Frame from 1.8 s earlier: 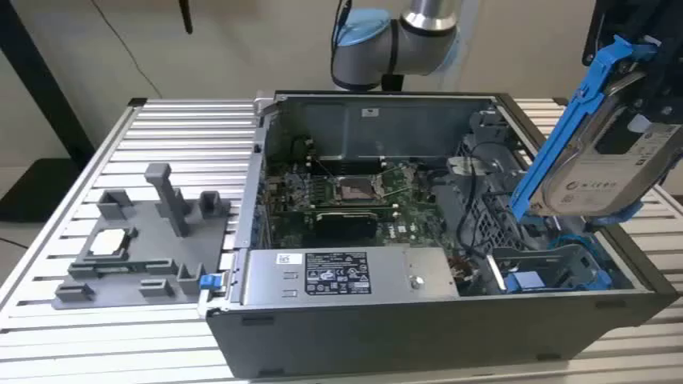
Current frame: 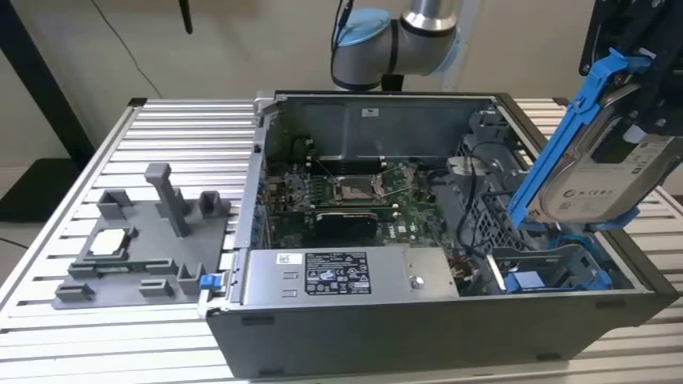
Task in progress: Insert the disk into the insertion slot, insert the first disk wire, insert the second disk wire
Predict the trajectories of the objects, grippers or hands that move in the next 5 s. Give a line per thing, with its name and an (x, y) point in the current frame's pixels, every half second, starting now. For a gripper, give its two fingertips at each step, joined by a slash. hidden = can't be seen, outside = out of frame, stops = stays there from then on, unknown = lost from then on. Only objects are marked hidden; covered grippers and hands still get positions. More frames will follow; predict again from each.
hard disk in blue caddy: (609, 149) (605, 157) (601, 164) (597, 172) (592, 180) (588, 189) (583, 197) (579, 205) (575, 210) (572, 213) (570, 213)
gripper: (593, 149)/(593, 149) (592, 154)/(592, 154) (590, 160)/(590, 160) (588, 170)/(588, 170) (585, 179)/(585, 179) (582, 187)/(582, 187) (580, 195)/(580, 195) (578, 203)/(578, 203) (576, 210)/(576, 210) (575, 213)/(575, 213) (571, 212)/(571, 212)

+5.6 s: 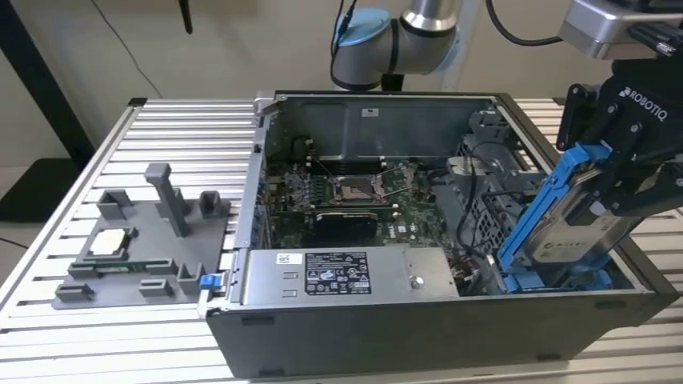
hard disk in blue caddy: (568, 214) (567, 215) (566, 216) (565, 217) (563, 217) (561, 219) (558, 224) (554, 230) (551, 234) (549, 237) (535, 266)
gripper: (569, 212)/(569, 212) (568, 213)/(568, 213) (567, 214)/(567, 214) (566, 215)/(566, 215) (565, 216)/(565, 216) (563, 216)/(563, 216) (558, 221)/(558, 221) (554, 227)/(554, 227) (550, 233)/(550, 233) (548, 236)/(548, 236) (534, 197)/(579, 265)

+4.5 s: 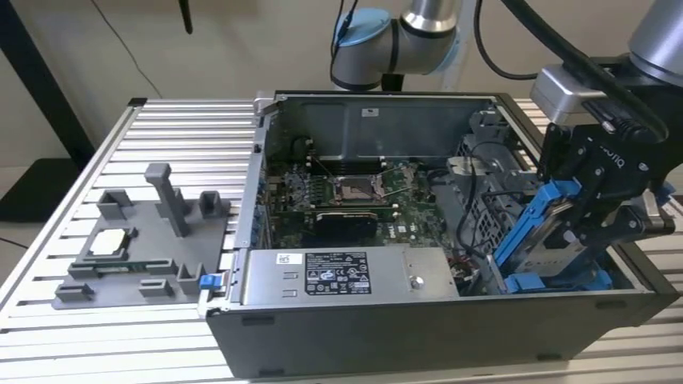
hard disk in blue caddy: (549, 237) (535, 266) (529, 277) stops
gripper: (548, 236)/(548, 236) (534, 197)/(579, 265) (538, 190)/(584, 258) (540, 181)/(588, 248) (533, 170)/(577, 232) (525, 159)/(565, 217) (521, 160)/(560, 217) (519, 161)/(555, 217) (529, 195)/(529, 195) stops

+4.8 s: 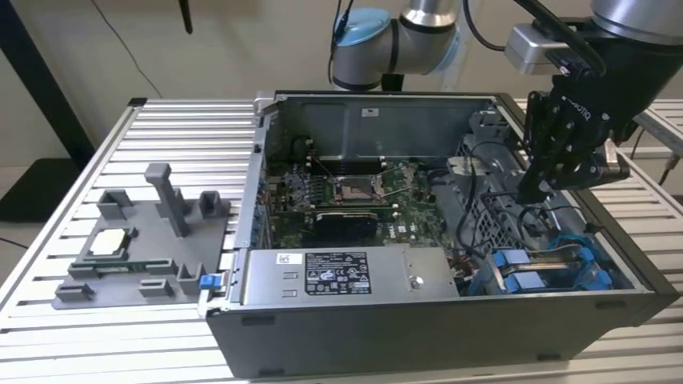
black disk cable: (502, 197) (502, 197) (503, 198) (507, 199) (513, 200) (518, 203) (521, 205) stops
gripper: (529, 195)/(529, 195) (529, 196)/(529, 196) (530, 198)/(530, 198) (537, 202)/(537, 202) (546, 208)/(546, 208) (553, 215)/(553, 215) (558, 221)/(558, 221) (561, 225)/(561, 225) stops

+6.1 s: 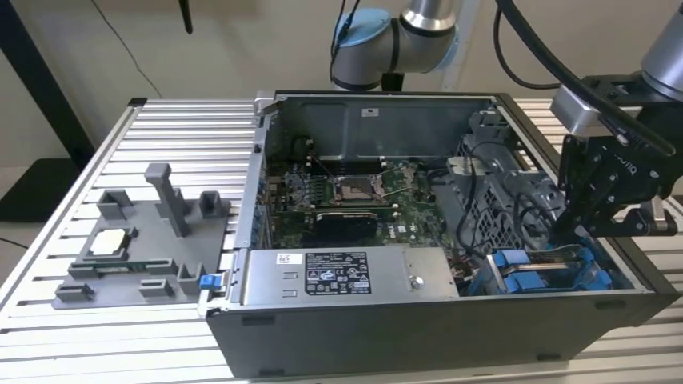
gripper: (564, 237)/(564, 237) (567, 240)/(567, 240) (566, 243)/(566, 243) (566, 245)/(566, 245) (567, 247)/(567, 247) (566, 248)/(566, 248) (565, 250)/(565, 250) (551, 217)/(591, 280) (558, 207)/(600, 271) (564, 197)/(609, 261) (566, 195)/(611, 259)

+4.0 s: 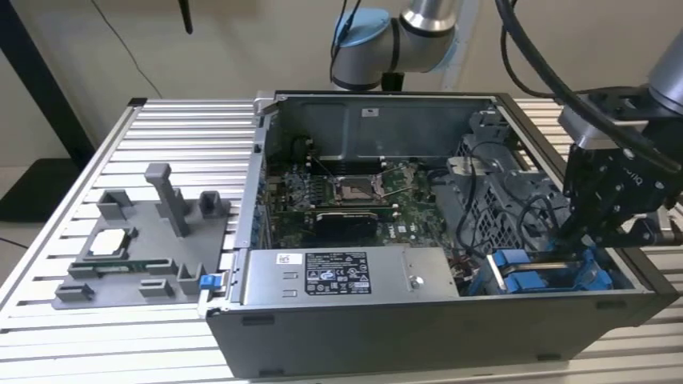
gripper: (558, 207)/(600, 271) (564, 197)/(609, 261) (566, 195)/(611, 259) (568, 194)/(614, 258) (574, 194)/(622, 258) (580, 194)/(628, 257) (582, 193)/(631, 257) (581, 186)/(626, 251) (577, 177)/(615, 242) (584, 211)/(584, 211) (582, 210)/(582, 210)

